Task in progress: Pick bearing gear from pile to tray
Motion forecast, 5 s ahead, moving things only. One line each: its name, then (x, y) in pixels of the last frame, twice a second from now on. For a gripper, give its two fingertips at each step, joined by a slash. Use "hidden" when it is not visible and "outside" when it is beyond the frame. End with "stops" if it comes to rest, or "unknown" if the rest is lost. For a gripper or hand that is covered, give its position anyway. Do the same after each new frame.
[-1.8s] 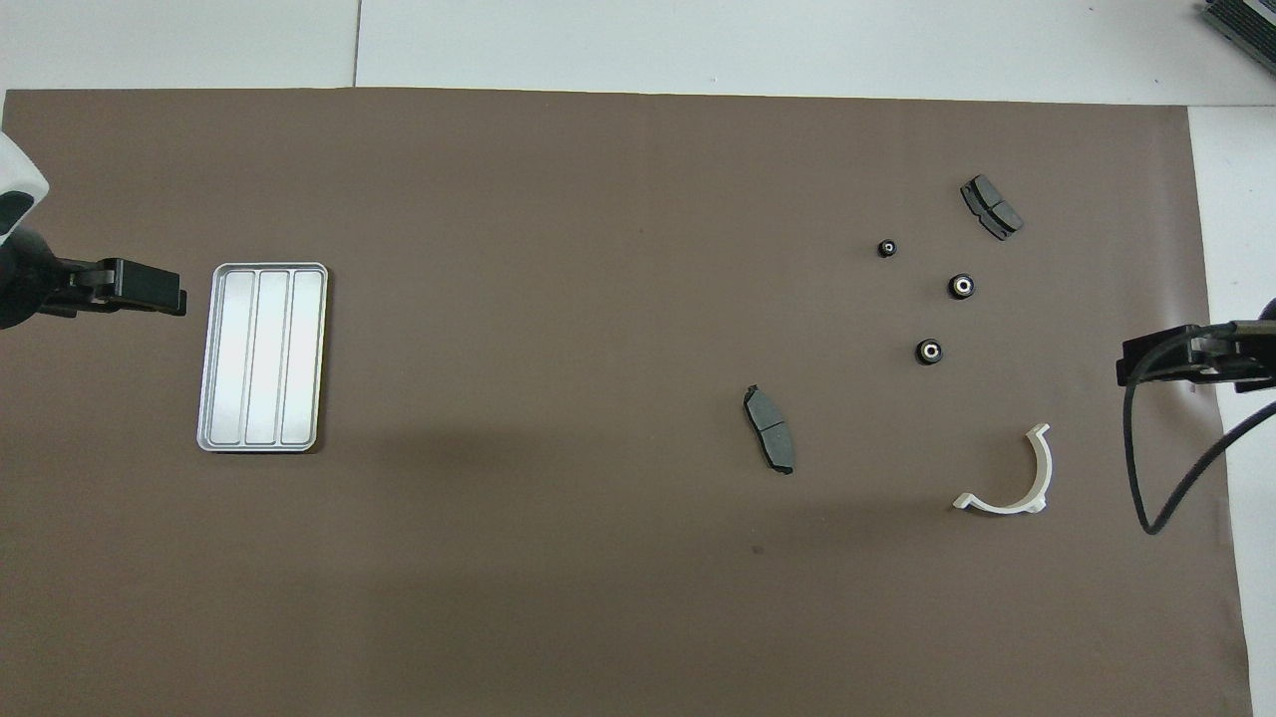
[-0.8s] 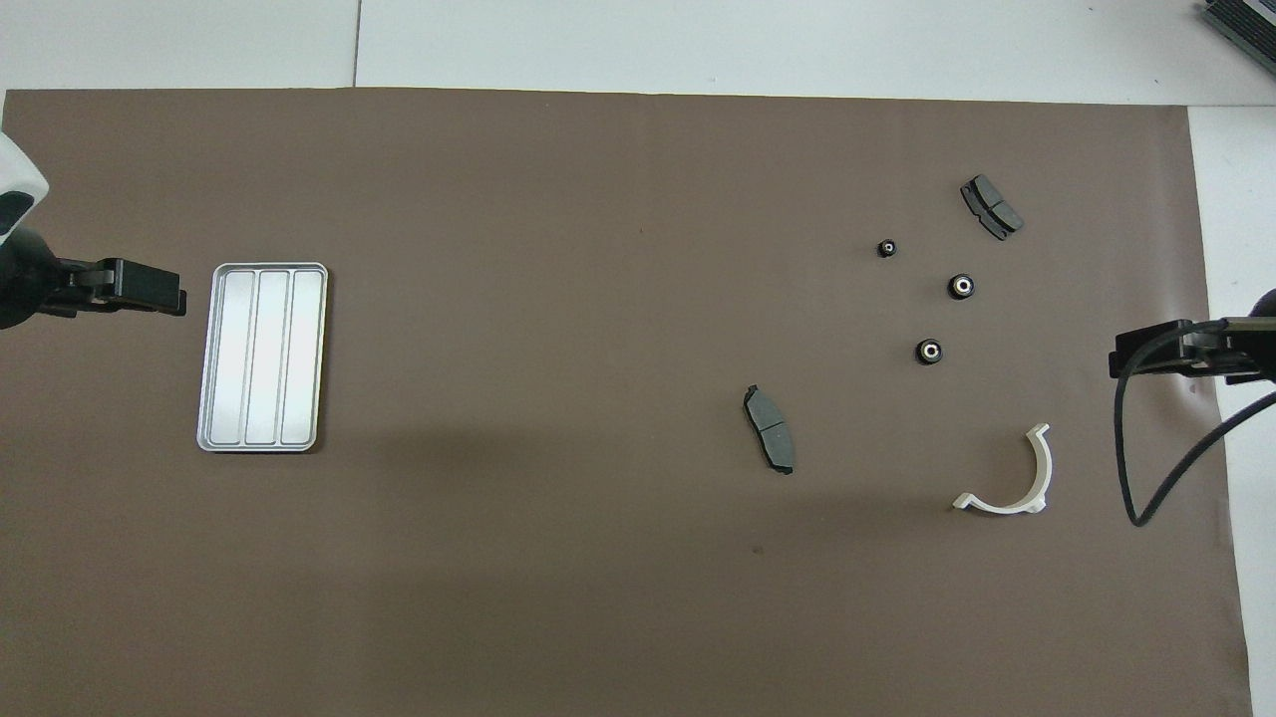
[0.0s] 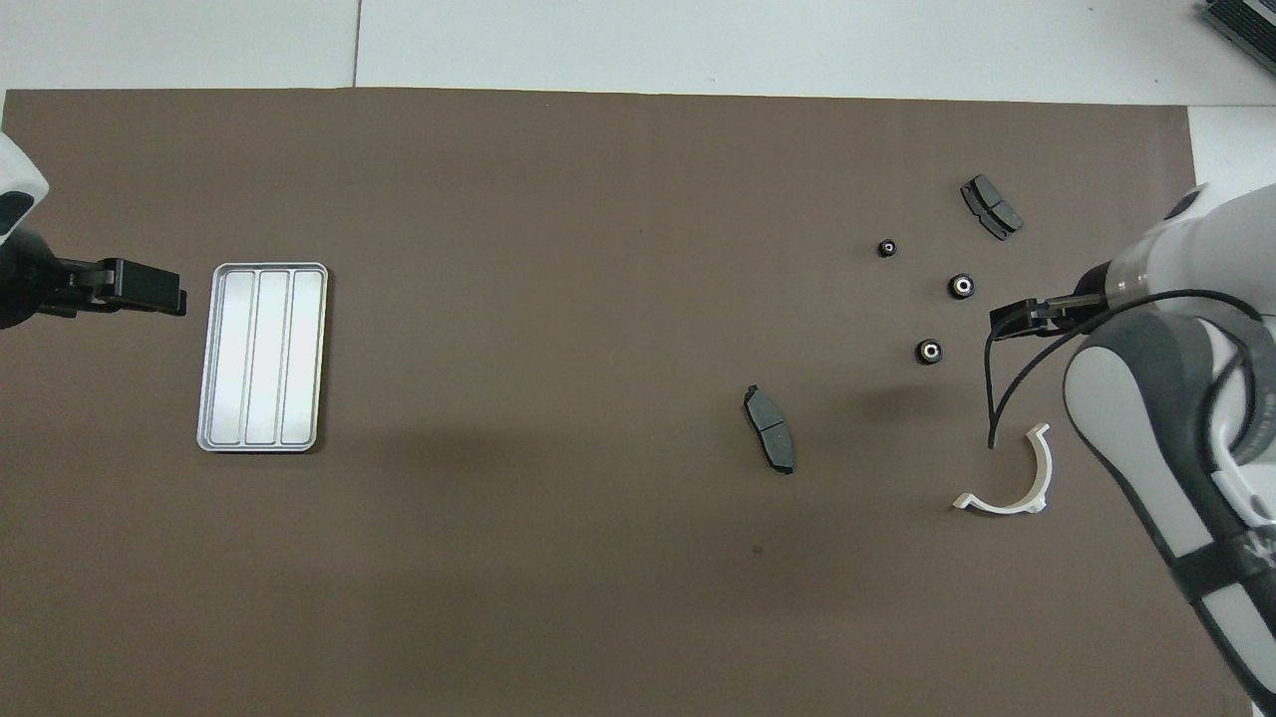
robot's right gripper: (1082, 324)/(1000, 330) (982, 334)/(913, 345) (969, 341)/(903, 353) (955, 353)/(907, 362) (949, 355)/(910, 363) (949, 349)/(911, 356) (946, 349)/(914, 355) (942, 348)/(918, 352) (921, 311)/(893, 312) (752, 313)/(723, 309) (615, 373)/(589, 367)

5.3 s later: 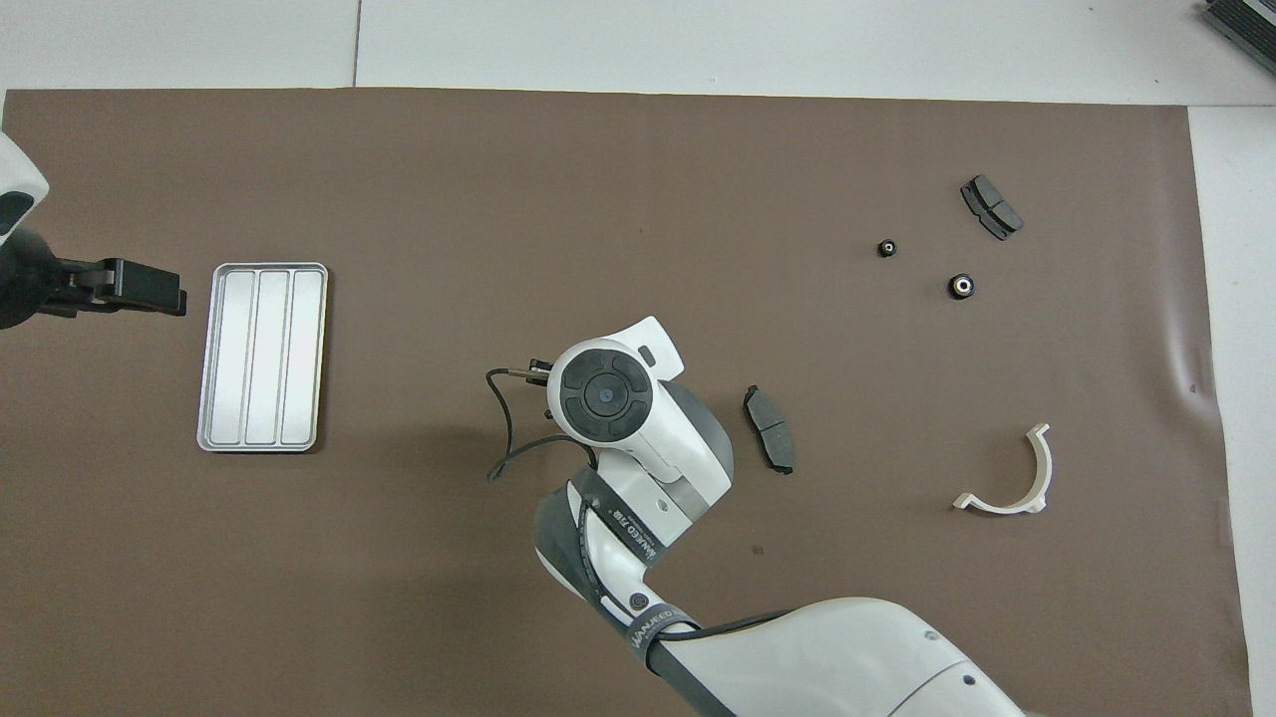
robot's left gripper: (172, 301)/(67, 303) (178, 301)/(73, 302) (180, 310)/(75, 311) (181, 312)/(77, 313) (231, 314)/(129, 315) (380, 292)/(288, 297) (486, 274)/(406, 281) (575, 292)/(502, 302) (614, 350)/(545, 358) (617, 367)/(550, 374) (617, 372)/(559, 378)
robot's right gripper: (599, 383)/(574, 377) (620, 380)/(566, 368) (721, 322)/(646, 302) (902, 262)/(820, 251) (1019, 245)/(935, 242) (1106, 252)/(1024, 252) (1081, 260)/(1006, 260) (1019, 262)/(951, 265) (996, 271)/(931, 277) (983, 279)/(940, 284) (972, 281)/(948, 284)

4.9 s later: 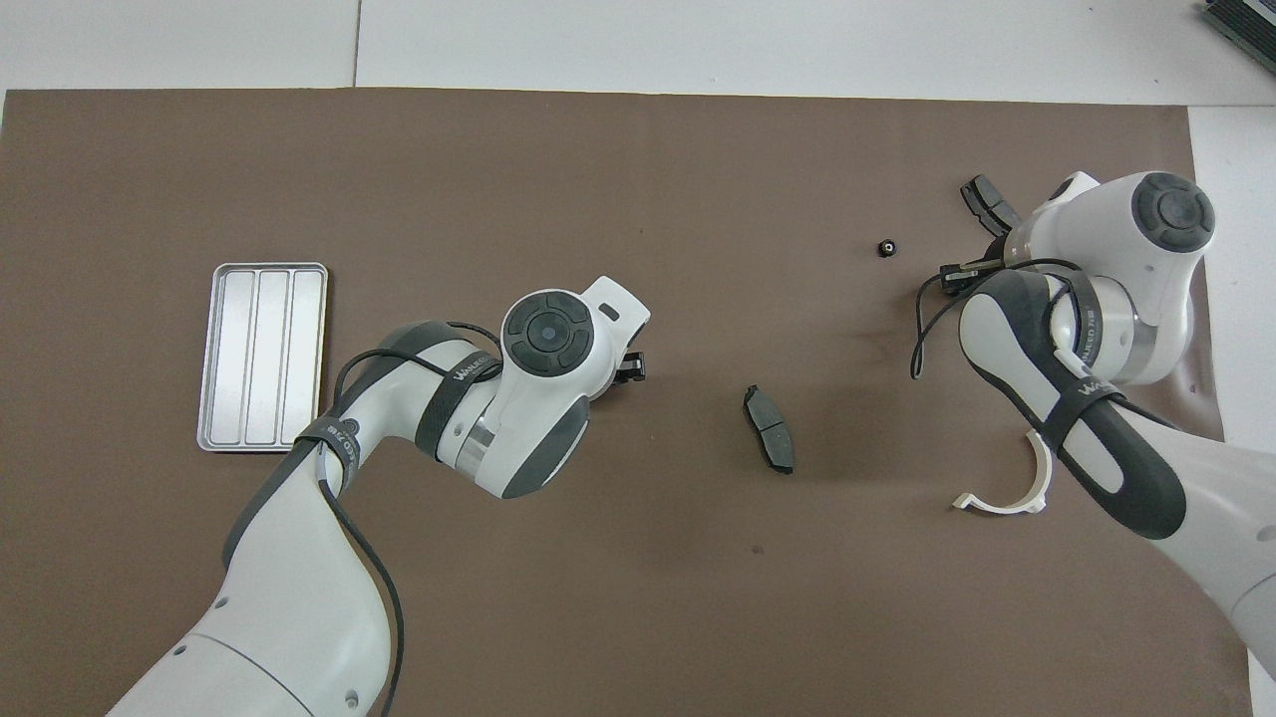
black bearing gear: hidden hidden hidden hidden (315, 291) (278, 311) (276, 329) (279, 330) hidden hidden (279, 331)
black bearing gear: (961, 287) hidden hidden hidden hidden hidden hidden (598, 364) stops
robot's left gripper: (619, 371)/(556, 378) (606, 372)/(569, 375) (600, 374)/(575, 376) (557, 338)/(530, 341) (375, 287)/(347, 287) (267, 311)/(240, 309) (281, 327)/(253, 325) (303, 316)/(243, 312) (446, 303)/(385, 309) (560, 310)/(500, 318) (620, 330)/(565, 337)
robot's right gripper: (973, 281)/(947, 284) (980, 272)/(955, 275) (1004, 269)/(975, 270) (904, 287)/(875, 284) (742, 314)/(715, 307) (635, 362)/(610, 353) (622, 368)/(586, 354) (702, 328)/(633, 303) (886, 249)/(808, 249) (927, 253)/(859, 264) (919, 250)/(854, 262)

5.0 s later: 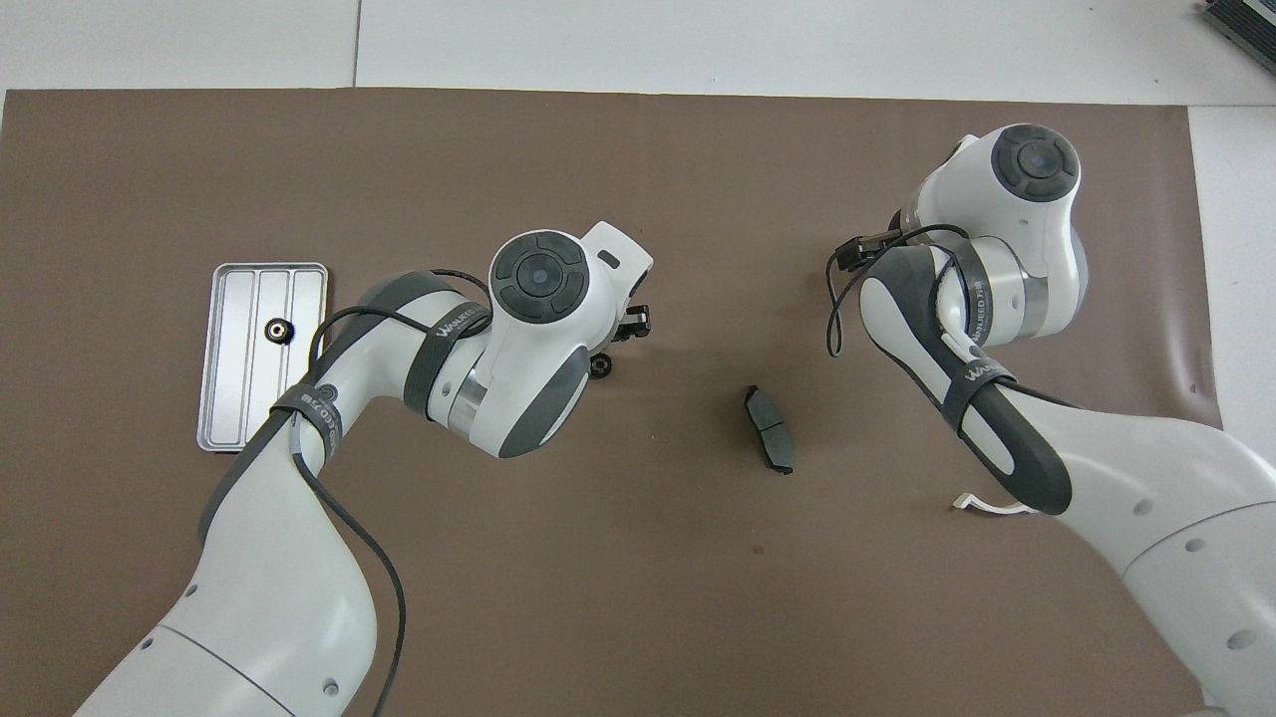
black bearing gear: (598, 364) hidden hidden hidden hidden hidden hidden (260, 347) (245, 373) (237, 386) (237, 386)
robot's left gripper: (619, 329)/(564, 336) (631, 359)/(581, 365) (627, 372)/(580, 377) (620, 372)/(587, 376) (613, 371)/(592, 374) (532, 298)/(511, 303) (350, 288)/(328, 289) (269, 357)/(248, 353) (231, 386)/(209, 382) (256, 376)/(188, 361) (355, 331)/(282, 330)
robot's right gripper: (918, 250)/(853, 262) (926, 247)/(864, 257) (910, 244)/(875, 250) (906, 230)/(872, 235) (902, 240)/(869, 244) (902, 241)/(871, 246) (896, 242)/(880, 245) (889, 241)/(872, 242) (774, 269)/(756, 267) (621, 340)/(604, 336) (597, 375)/(579, 371)

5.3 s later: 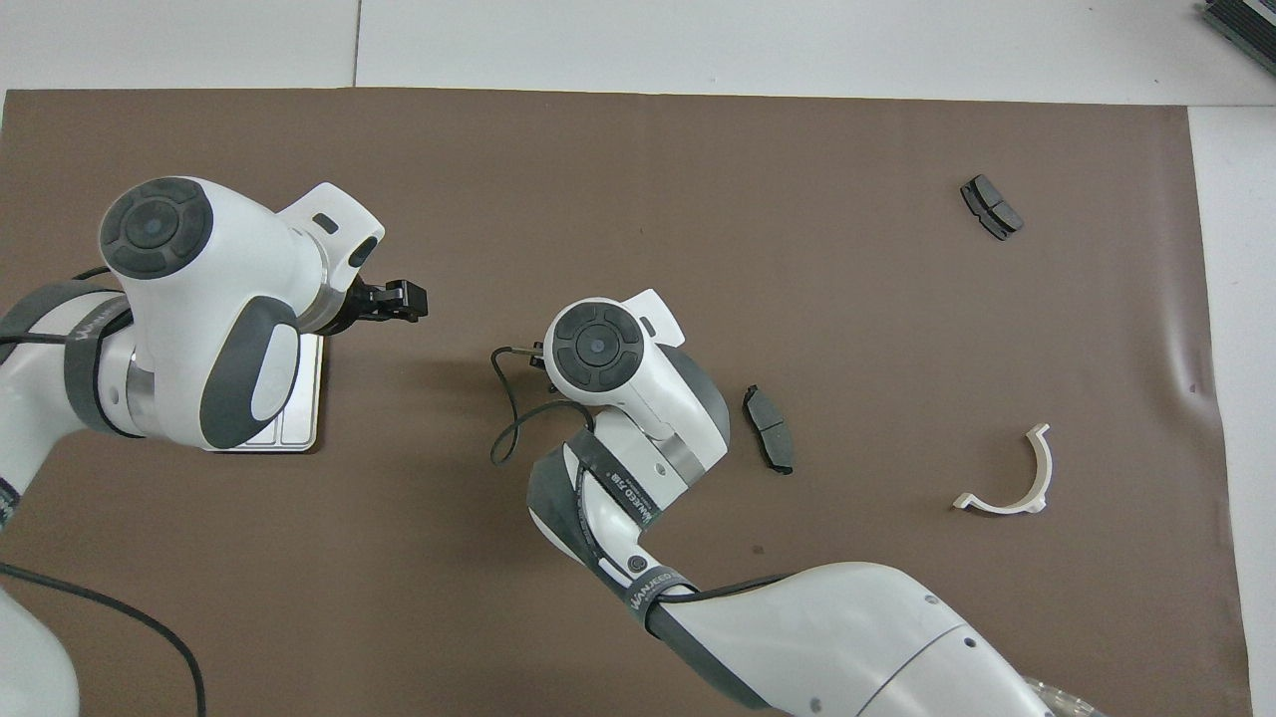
small black bearing gear: hidden (582, 380) (582, 380) hidden hidden hidden hidden hidden hidden hidden (305, 321)
robot's left gripper: (408, 309)/(334, 317) (514, 290)/(454, 306) (601, 330)/(552, 340) (602, 350)/(560, 357) (601, 365)/(562, 372) (601, 368)/(569, 373) (598, 369)/(570, 373) (592, 370)/(573, 373) (590, 369)/(573, 372) (522, 316)/(505, 321) (335, 302)/(316, 303)
robot's right gripper: (617, 374)/(573, 364) (766, 278)/(691, 261) (924, 237)/(841, 221) (1080, 241)/(986, 230) (1196, 277)/(1090, 267) (1250, 299)/(1137, 293) (1234, 310)/(1123, 305) (1224, 326)/(1116, 320) stops

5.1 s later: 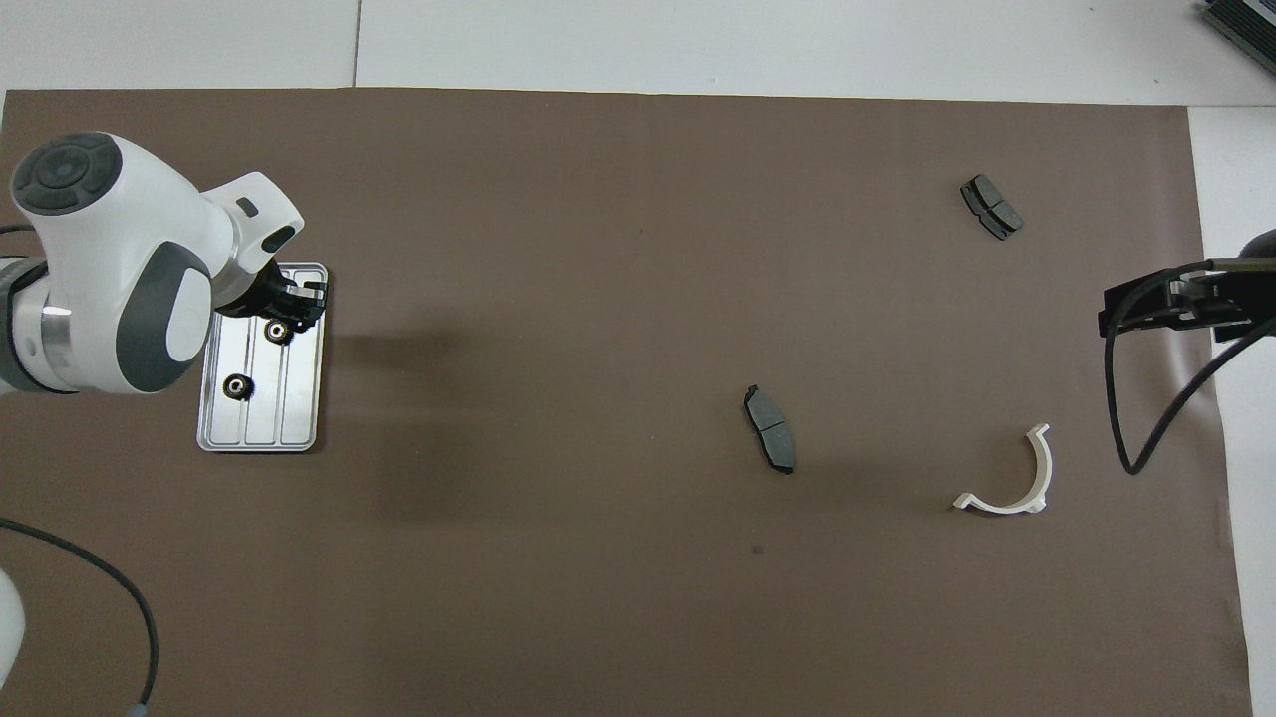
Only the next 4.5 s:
small black bearing gear: (305, 321) (279, 381) (286, 395) stops
robot's left gripper: (306, 315)/(287, 314) (280, 374)/(261, 371) (288, 381)/(253, 377) (271, 347)/(192, 336) (184, 320)/(84, 309) (137, 320)/(25, 308) (163, 306)/(52, 302) (159, 304)/(47, 306) stops

